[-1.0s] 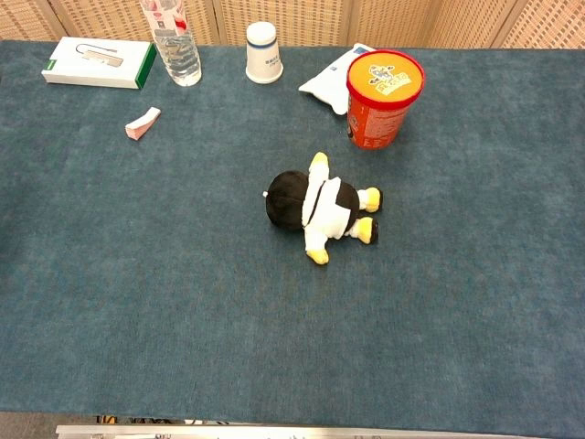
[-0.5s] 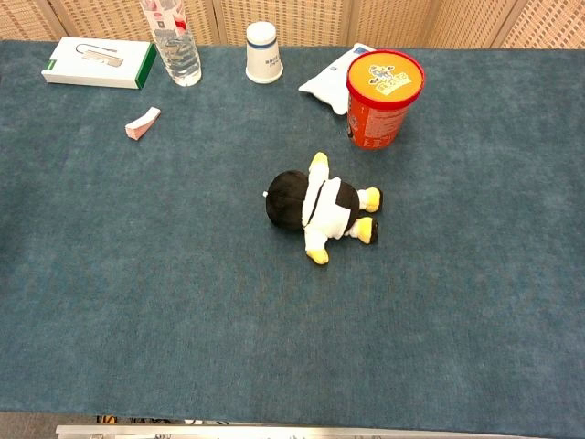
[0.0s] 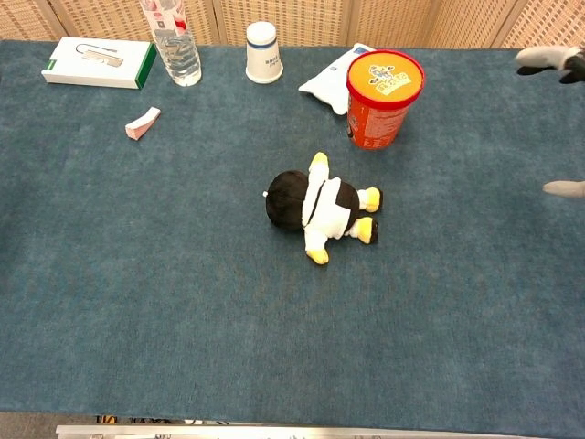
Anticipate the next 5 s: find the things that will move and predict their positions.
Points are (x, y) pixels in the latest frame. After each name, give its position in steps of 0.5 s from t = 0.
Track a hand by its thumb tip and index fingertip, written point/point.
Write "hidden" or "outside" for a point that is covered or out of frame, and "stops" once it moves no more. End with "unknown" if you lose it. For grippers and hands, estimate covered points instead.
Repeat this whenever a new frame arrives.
five-fingered robot hand: (545, 187)/(517, 58) (407, 218)/(360, 100) (327, 220)/(288, 124) (285, 237)/(251, 154) (281, 257)/(248, 182) (271, 259)/(239, 186) (272, 265)/(240, 194) (270, 259)/(236, 182) (276, 269)/(242, 195) (273, 262)/(241, 187) (280, 255)/(248, 177)

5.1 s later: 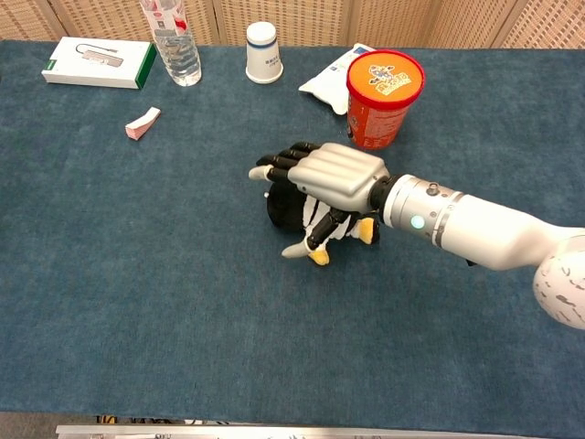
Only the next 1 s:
five-fingered robot hand: (283, 253)/(250, 174) (405, 171)/(362, 61) outside

